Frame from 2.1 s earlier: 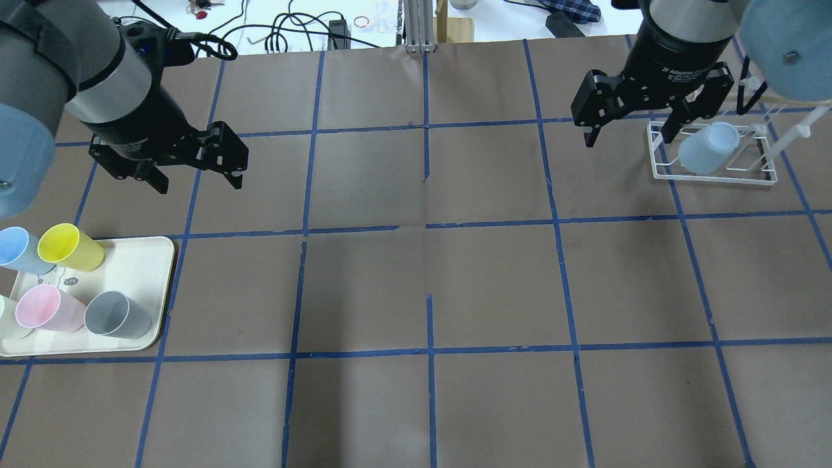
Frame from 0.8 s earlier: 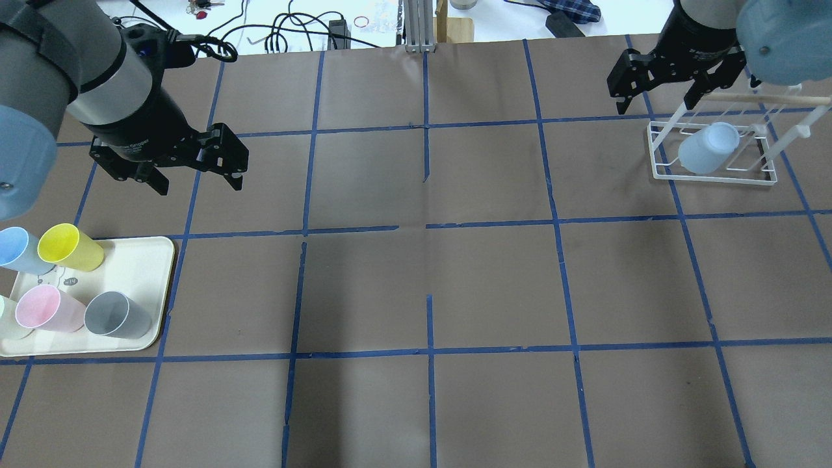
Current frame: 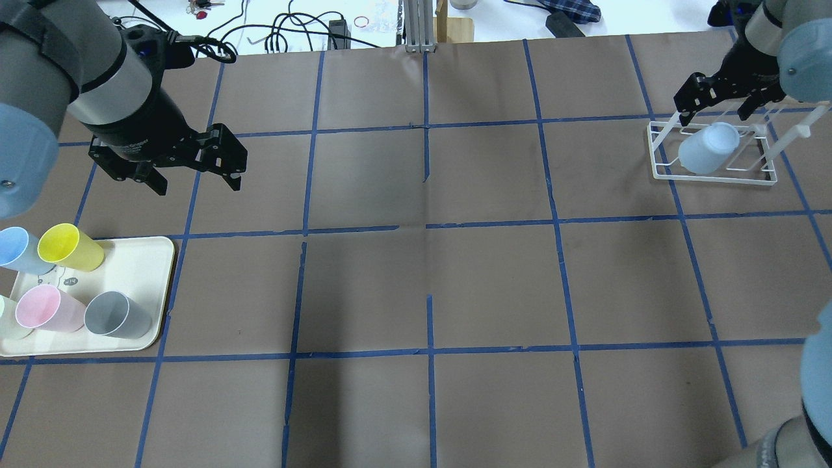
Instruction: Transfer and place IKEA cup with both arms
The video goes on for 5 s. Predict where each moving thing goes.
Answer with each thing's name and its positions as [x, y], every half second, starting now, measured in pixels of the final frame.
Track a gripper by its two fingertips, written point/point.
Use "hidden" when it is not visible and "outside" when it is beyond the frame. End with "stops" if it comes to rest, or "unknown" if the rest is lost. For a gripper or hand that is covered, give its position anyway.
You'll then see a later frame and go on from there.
light blue cup: [709, 148] [709, 148] [709, 148] [707, 149] [701, 151] [686, 152] [670, 154] [649, 153] [590, 141] [531, 130] [502, 94]
robot's left gripper: [168, 188]/[235, 184] [168, 189]/[235, 184] [169, 191]/[235, 186] [171, 194]/[237, 189] [173, 196]/[240, 192] [175, 200]/[242, 195] [182, 198]/[248, 193] [205, 183]/[265, 170] [228, 168]/[283, 145] [260, 151]/[295, 103] [302, 109]/[310, 29]
robot's right gripper: [684, 119]/[739, 113] [690, 130]/[743, 125] [688, 139]/[740, 133] [688, 142]/[738, 137] [694, 142]/[731, 138] [708, 129]/[747, 125] [715, 128]/[759, 125] [641, 144]/[676, 155] [577, 147]/[605, 172] [536, 107]/[554, 153] [516, 58]/[523, 120]

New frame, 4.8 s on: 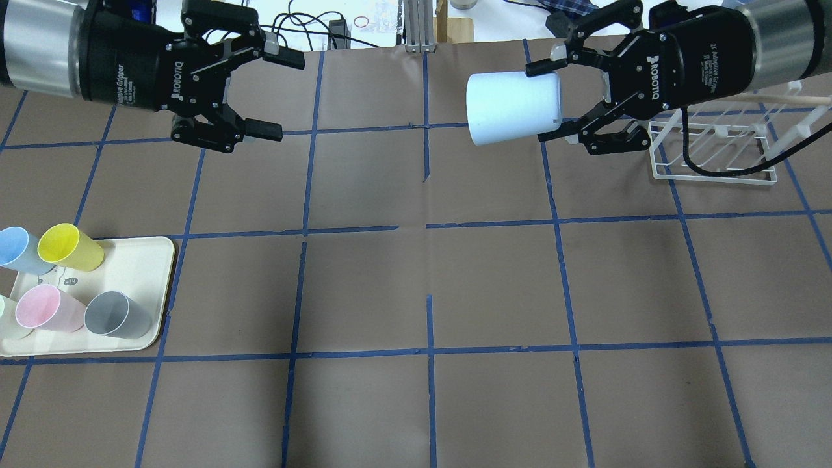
light blue cup: [514, 107] [482, 74] [439, 43] [432, 42] [415, 50] [399, 58] stops
robot's left gripper: [286, 129]/[306, 62] [322, 80]/outside [366, 81]/outside [369, 59]/outside [371, 46]/outside [382, 59]/outside [388, 32]/outside [389, 30]/[384, 1] [387, 24]/[384, 7] [387, 23]/[385, 9] [386, 19]/[385, 14]
robot's right gripper: [524, 76]/[535, 133] [498, 37]/[504, 108] [457, 8]/[462, 85] [449, 7]/[454, 84] [421, 23]/[429, 100] [417, 24]/[426, 101] [417, 24]/[426, 101] [417, 21]/[426, 98] [417, 19]/[425, 97] stops

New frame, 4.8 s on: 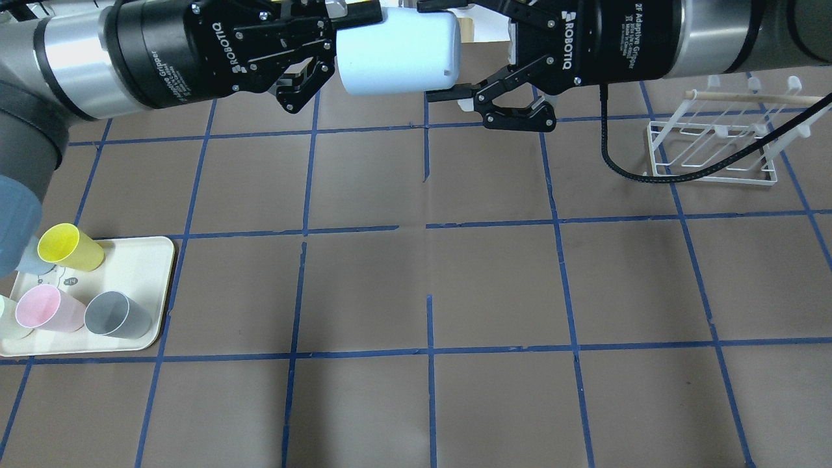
light blue cup: [398, 52] [398, 53] [398, 58] [380, 97] [329, 139] [275, 181] [199, 209] [129, 230] [72, 229] [68, 221] [93, 222]
robot's left gripper: [386, 20]/[385, 13] [386, 19]/[385, 14] [383, 19]/[382, 14] [369, 67]/[369, 63] [340, 127]/[341, 124] [279, 158]/[280, 156] [208, 195]/[210, 194] [149, 218]/[152, 218] [93, 220]/[95, 220] [86, 214]/[88, 214] [112, 214]/[114, 214]
robot's right gripper: [417, 14]/[426, 92] outside/[430, 87] outside/[470, 99] [494, 51]/[526, 129] [529, 119]/[581, 161] [545, 129]/[605, 144] [544, 116]/[607, 120] [546, 107]/[610, 110] [561, 91]/[628, 92] [563, 91]/[631, 90] [568, 102]/[636, 97]

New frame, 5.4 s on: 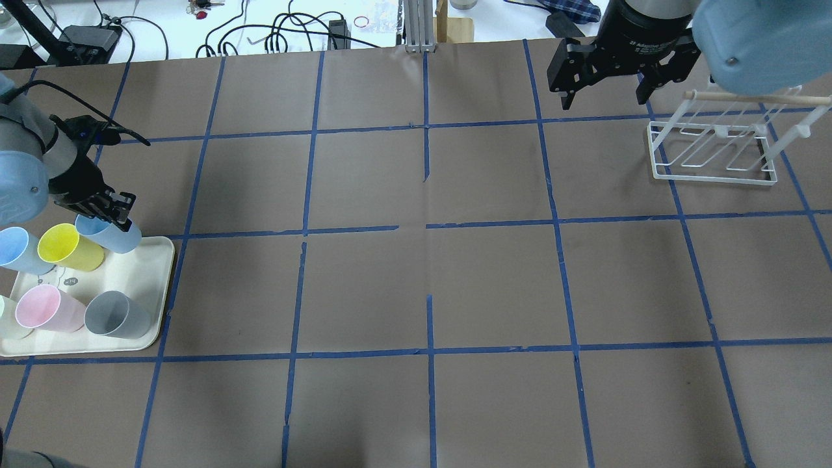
light blue cup: [109, 231] [111, 242] [114, 251] [121, 257] stops
robot's left gripper: [123, 224]/[125, 225] [125, 235]/[127, 235] [130, 245]/[132, 245] [134, 251]/[136, 251] [135, 253]/[138, 253] [113, 251]/[147, 252] [63, 215]/[116, 211] [97, 168]/[159, 162] [144, 171]/[212, 169] [185, 192]/[252, 194] [183, 196]/[250, 198]

